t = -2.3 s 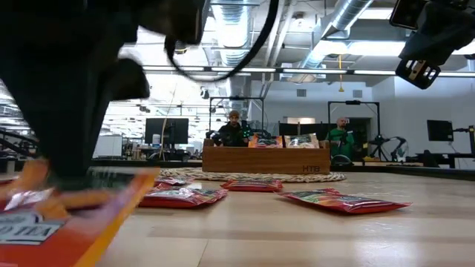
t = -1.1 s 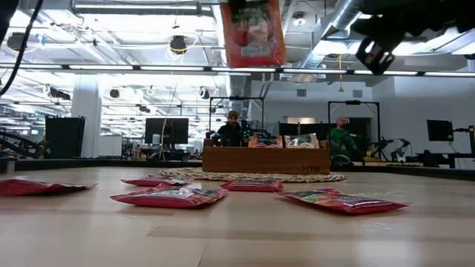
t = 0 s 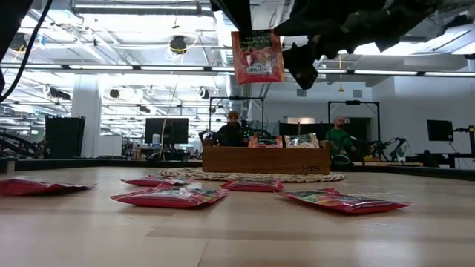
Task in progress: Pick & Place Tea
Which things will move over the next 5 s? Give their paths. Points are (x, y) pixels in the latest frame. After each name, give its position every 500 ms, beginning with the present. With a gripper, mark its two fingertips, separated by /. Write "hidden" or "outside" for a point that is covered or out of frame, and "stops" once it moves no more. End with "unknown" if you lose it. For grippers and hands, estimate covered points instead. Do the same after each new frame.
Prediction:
orange peach tea packet: (258, 57) (257, 56) (255, 57) (258, 79) (268, 105) (270, 122) (265, 134) (265, 138) (267, 138) (272, 137) (275, 138)
robot's left gripper: (247, 36)/(247, 36) (246, 36)/(246, 36) (246, 38)/(246, 38) (237, 43)/(239, 43) (207, 49)/(206, 51) (194, 70)/(199, 67) (176, 80)/(181, 74) (164, 80)/(169, 67) (167, 73)/(171, 57) stops
robot's right gripper: (274, 31)/(266, 57) (262, 36)/(259, 51) (261, 44)/(261, 44) (258, 60)/(258, 60) (272, 93)/(272, 93) (274, 115)/(274, 115) (264, 127)/(264, 127) (268, 132)/(268, 132) (268, 132)/(268, 132) (275, 129)/(275, 129) (273, 127)/(273, 127)

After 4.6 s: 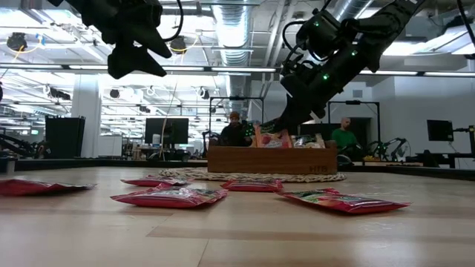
orange peach tea packet: (273, 136) (275, 138) (276, 141) (277, 144) (279, 144) stops
robot's left gripper: (167, 73)/(171, 56) (167, 73)/(170, 56) (167, 73)/(170, 56) (167, 73)/(170, 56) (167, 73)/(170, 56) (166, 72)/(169, 55) (166, 72)/(169, 54) (159, 80)/(162, 63) (146, 89)/(151, 73) (126, 99)/(129, 86) (126, 102)/(129, 91)
robot's right gripper: (274, 130)/(274, 130) (275, 130)/(275, 130) (279, 137)/(279, 137) (279, 139)/(282, 140) (287, 134)/(291, 136) (315, 89)/(315, 96) (402, 64)/(390, 79) (391, 72)/(375, 87) (382, 104)/(362, 113) (369, 100)/(348, 109) (359, 89)/(327, 104)

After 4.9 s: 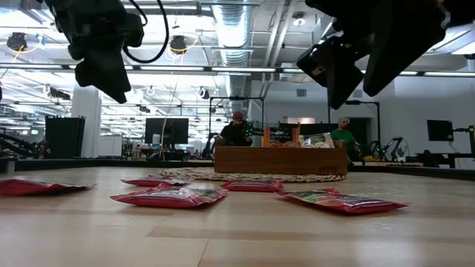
red tea packet: (341, 201) (341, 201) (341, 201) (324, 199) (316, 197) (319, 184) (343, 144) (301, 89) (256, 51) (242, 36) (239, 34)
robot's left gripper: (126, 102)/(129, 91) (126, 101)/(129, 91) (123, 102)/(126, 92) (123, 103)/(125, 92) (123, 103)/(125, 92) (121, 103)/(124, 91) (125, 100)/(127, 88) (175, 53)/(179, 31) outside (220, 11)/outside (226, 19)/outside
robot's right gripper: (360, 89)/(330, 102) (351, 147)/(318, 155) (355, 193)/(324, 195) (334, 199)/(310, 194) (328, 199)/(318, 196) (330, 199)/(329, 199) (350, 169)/(350, 169) (298, 82)/(298, 82) (260, 54)/(260, 54) (249, 42)/(249, 42) (248, 40)/(248, 40)

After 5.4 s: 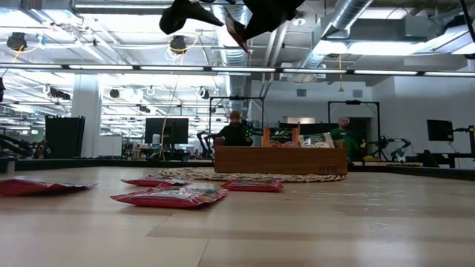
red tea packet: (237, 32) (234, 28) (228, 27) (234, 38) (241, 48) (247, 59) (244, 83) (241, 107) (240, 125) (241, 128) (242, 133)
robot's left gripper: (224, 24)/(235, 5) (224, 28)/(235, 10) (227, 22)/(230, 17) (227, 21)/(227, 21) (222, 29)/(222, 29) (250, 43)/(250, 43) (251, 82)/(251, 82) (241, 107)/(241, 107) (246, 113)/(246, 113) (243, 115)/(243, 115) (246, 124)/(246, 124)
robot's right gripper: (245, 38)/(245, 38) (241, 35)/(241, 35) (239, 31)/(239, 31) (235, 31)/(235, 31) (255, 47)/(259, 43) (345, 66)/(346, 60) (369, 50)/(370, 49) (371, 42)/(372, 43) (365, 39)/(367, 42) stops

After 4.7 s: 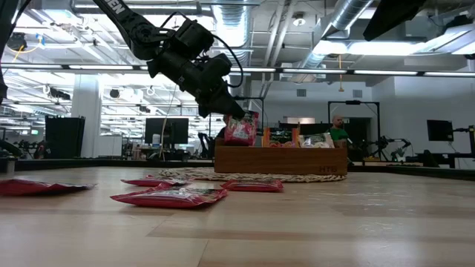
red tea packet: (241, 128) (243, 137) (240, 141) (240, 143) stops
robot's left gripper: (244, 115)/(244, 115) (245, 125)/(245, 125) (242, 129)/(242, 129) (242, 129)/(243, 128) (240, 131)/(243, 128) (231, 71)/(235, 62) (189, 73)/(192, 61) (162, 78)/(170, 63) (158, 134)/(168, 124) (154, 138)/(168, 124) (165, 127)/(167, 119)
robot's right gripper: (364, 38)/(366, 41) (364, 37)/(365, 41) (363, 36)/(364, 40) (363, 36)/(364, 40) (362, 35)/(363, 39) (365, 35)/(365, 40) (364, 34)/(364, 39) (351, 21)/(353, 28) (351, 17)/(351, 24) (380, 0)/(376, 10) (389, 4)/(382, 16)

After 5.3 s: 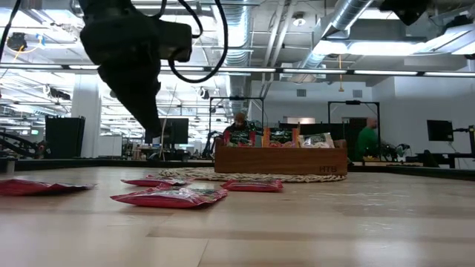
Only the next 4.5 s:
red tea packet: (157, 181) (157, 181) (157, 181) (158, 180) (158, 180) (169, 178) (181, 131) (217, 93) (247, 102) (243, 124)
robot's left gripper: (159, 137)/(159, 134) (170, 148)/(168, 148) (167, 169)/(164, 171) (168, 182)/(163, 183) (167, 192)/(161, 194) (170, 192)/(169, 192) (170, 151)/(170, 151) (226, 70)/(226, 70) (253, 100)/(253, 100) (250, 107)/(250, 107)
robot's right gripper: outside/(380, 11) outside outside/(374, 0) outside/(374, 0) outside outside outside outside/(365, 3) stops

